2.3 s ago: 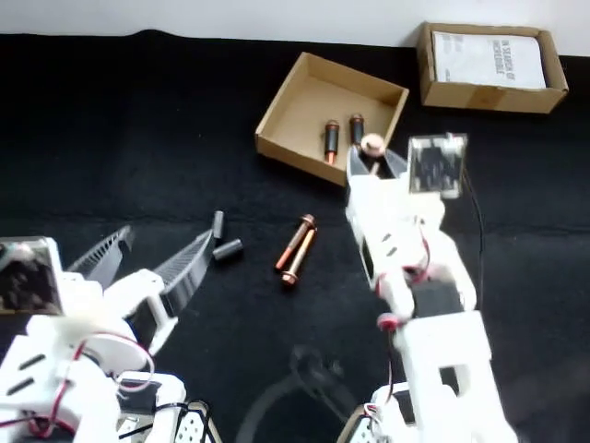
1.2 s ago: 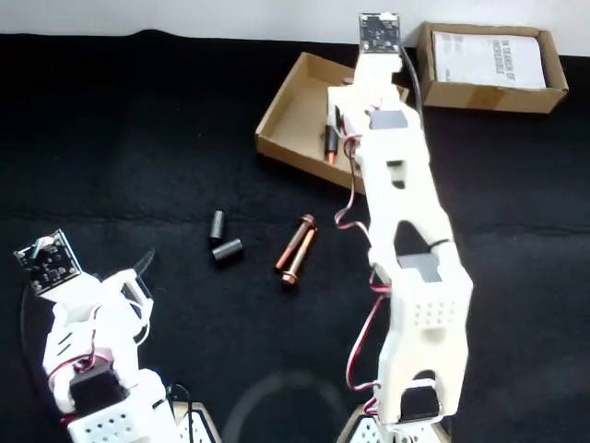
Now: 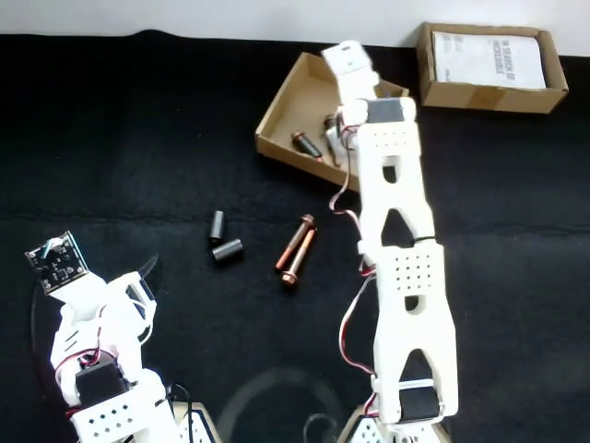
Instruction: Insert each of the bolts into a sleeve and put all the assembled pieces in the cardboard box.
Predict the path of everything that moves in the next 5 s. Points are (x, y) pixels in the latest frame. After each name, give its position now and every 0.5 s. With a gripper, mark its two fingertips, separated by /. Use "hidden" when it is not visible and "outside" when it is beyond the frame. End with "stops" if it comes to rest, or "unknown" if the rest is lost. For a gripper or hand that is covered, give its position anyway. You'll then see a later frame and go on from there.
left gripper: (94, 277)/(159, 255) (94, 277)/(159, 255) (94, 277)/(159, 255) (95, 277)/(159, 254) (95, 277)/(159, 254) (95, 277)/(159, 255) (95, 277)/(159, 255) (95, 277)/(159, 254) (95, 277)/(159, 254) (107, 281)/(171, 268) (115, 276)/(186, 268)
right gripper: (350, 142)/(382, 138) (290, 198)/(310, 182) (230, 255)/(239, 226) (225, 259)/(229, 231) (228, 258)/(223, 237) (230, 241)/(227, 225) (254, 175)/(263, 161) (336, 131)/(353, 123) (422, 203)/(442, 196) (459, 296)/(483, 297) (527, 351)/(542, 365)

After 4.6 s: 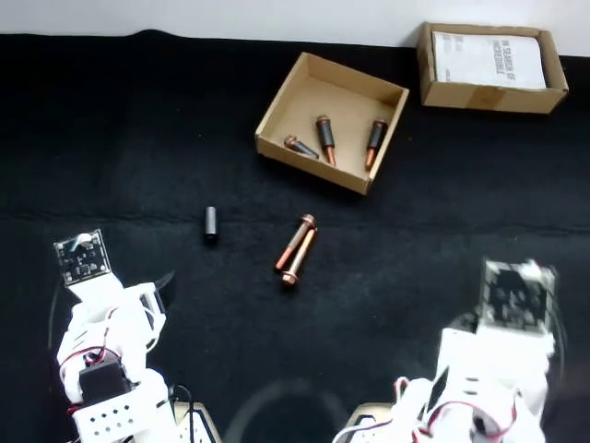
black sleeve: hidden hidden hidden hidden hidden hidden hidden hidden (482, 257) (414, 243) (355, 244)
copper bolt: (295, 242) (295, 242) (295, 242) (295, 242) (295, 242) hidden hidden hidden (315, 179) (353, 167) (364, 115)
left gripper: (111, 281)/(174, 271) (116, 275)/(189, 268) (162, 254)/(234, 261) (214, 235)/(274, 249) (248, 222)/(297, 239) (263, 214)/(301, 229) (268, 208)/(294, 220) (274, 203)/(287, 210) (302, 173)/(316, 181) (355, 141)/(372, 153) (351, 73)/(384, 83)
right gripper: (465, 316)/(489, 318) (542, 360)/(556, 377) (553, 364)/(565, 382) (570, 382)/(579, 401) (576, 390)/(584, 409) (573, 380)/(582, 399) (567, 359)/(579, 377) (561, 338)/(575, 356) (498, 276)/(521, 287) (400, 234)/(426, 241) (340, 238)/(366, 240)

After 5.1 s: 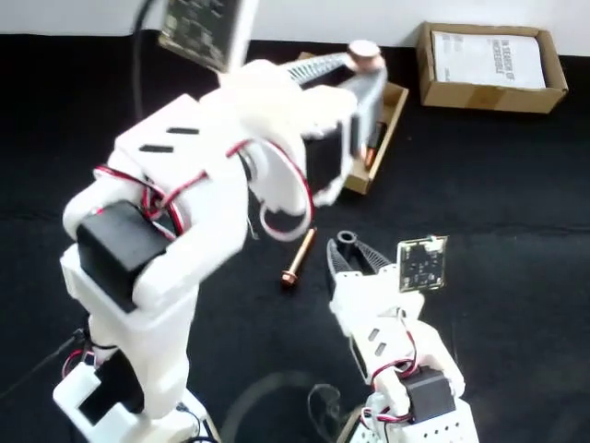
black sleeve: (346, 246) (340, 246) (341, 236) (342, 233) (344, 233) hidden hidden hidden hidden hidden hidden
copper bolt: (363, 103) (372, 98) hidden (313, 206) (339, 194) (354, 186) (352, 190) (343, 193) (341, 193) (342, 202) (347, 212)
left gripper: (347, 57)/(383, 67) (366, 70)/(392, 78) (323, 119)/(350, 129) (298, 177)/(329, 190) (328, 163)/(356, 176) (347, 154)/(371, 170) (345, 162)/(368, 177) (333, 167)/(357, 179) (330, 169)/(355, 179) (330, 179)/(355, 190) (337, 190)/(371, 204)
right gripper: (331, 240)/(357, 241) (325, 241)/(352, 240) (327, 230)/(353, 229) (327, 226)/(354, 225) (328, 226)/(355, 224) (328, 226)/(355, 225) (327, 228)/(353, 227) (327, 226)/(351, 225) (329, 217)/(354, 215) stops

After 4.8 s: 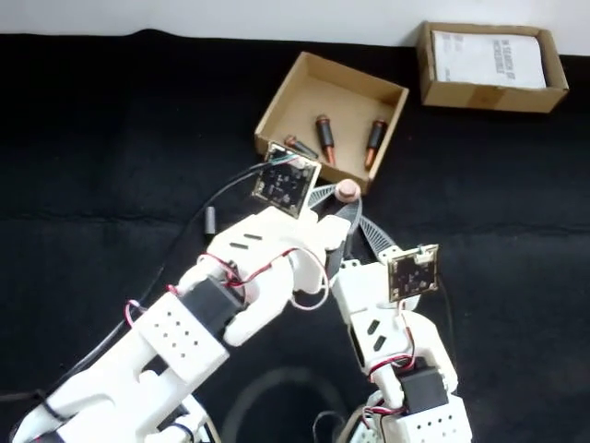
black sleeve: hidden hidden (347, 226) (363, 193) (373, 138) (373, 87) hidden hidden hidden hidden (342, 131)
copper bolt: (347, 209) (348, 218) (347, 227) (363, 194) (373, 140) (373, 89) hidden hidden hidden (345, 135) (344, 135)
left gripper: (336, 186)/(360, 198) (340, 196)/(387, 213) (296, 220)/(367, 246) (241, 231)/(310, 249) (196, 236)/(261, 241) (178, 234)/(240, 228) (180, 239)/(242, 232) (183, 243)/(244, 236) (156, 247)/(216, 232) (99, 266)/(153, 235) (53, 291)/(101, 247)
right gripper: (332, 216)/(357, 214) (333, 216)/(359, 214) (333, 214)/(360, 211) (348, 182)/(377, 177) (357, 130)/(387, 124) (355, 84)/(385, 80) (352, 92)/(382, 88) (348, 101)/(379, 96) (311, 127)/(340, 118) (251, 159)/(278, 145) (215, 191)/(243, 180)

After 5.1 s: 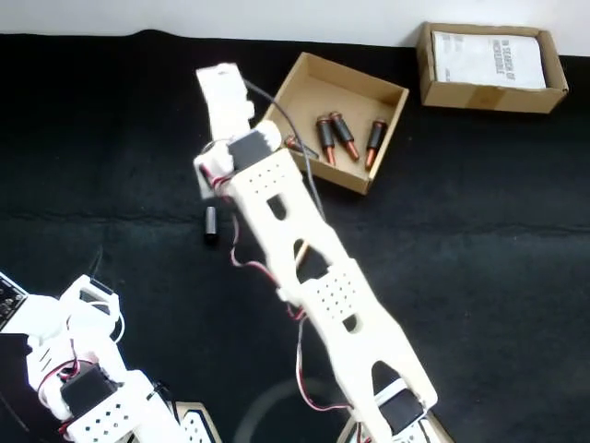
left gripper: (53, 291)/(101, 247) (54, 291)/(103, 247) (54, 291)/(104, 247) (54, 291)/(104, 247) (54, 291)/(105, 247) (61, 289)/(113, 248) (84, 284)/(139, 253) (117, 281)/(176, 263) (149, 277)/(214, 272) (196, 267)/(261, 272) (252, 256)/(303, 266)
right gripper: (214, 200)/(243, 192) (203, 217)/(232, 209) (199, 225)/(225, 218) (201, 227)/(221, 220) (213, 215)/(230, 208) (256, 151)/(274, 145) (336, 110)/(356, 109) (424, 185)/(443, 190) (513, 260)/(531, 272) (569, 334)/(584, 352) (575, 387)/(585, 406)

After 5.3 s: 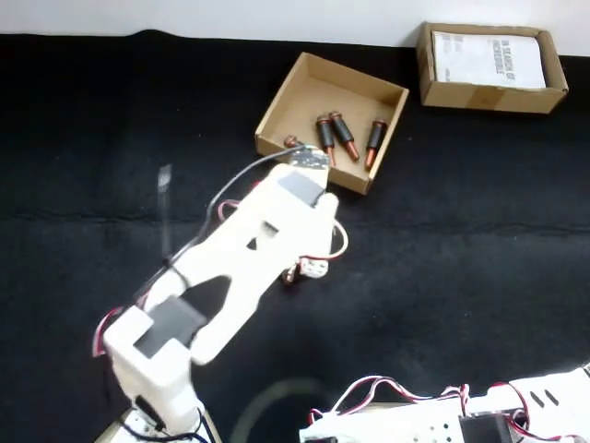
copper bolt: (300, 257) hidden (272, 197) (276, 185) (282, 169) (284, 164) (283, 163) (282, 165) (269, 157) (255, 148) (230, 113)
left gripper: (277, 256)/(311, 269) (289, 259)/(306, 269) (264, 213)/(277, 222) (257, 195)/(270, 188) (260, 195)/(276, 167) (256, 189)/(273, 162) (258, 176)/(271, 154) (259, 166)/(270, 152) (253, 150)/(266, 143) (245, 133)/(261, 132) (225, 93)/(244, 97)
right gripper: (577, 399)/(585, 417) (577, 399)/(585, 417) (577, 399)/(585, 417) (573, 382)/(583, 401) (566, 359)/(579, 376) (558, 350)/(571, 367) (554, 346)/(567, 362) (544, 335)/(561, 349) (486, 308)/(505, 315) (416, 278)/(437, 276) (368, 236)/(393, 233)

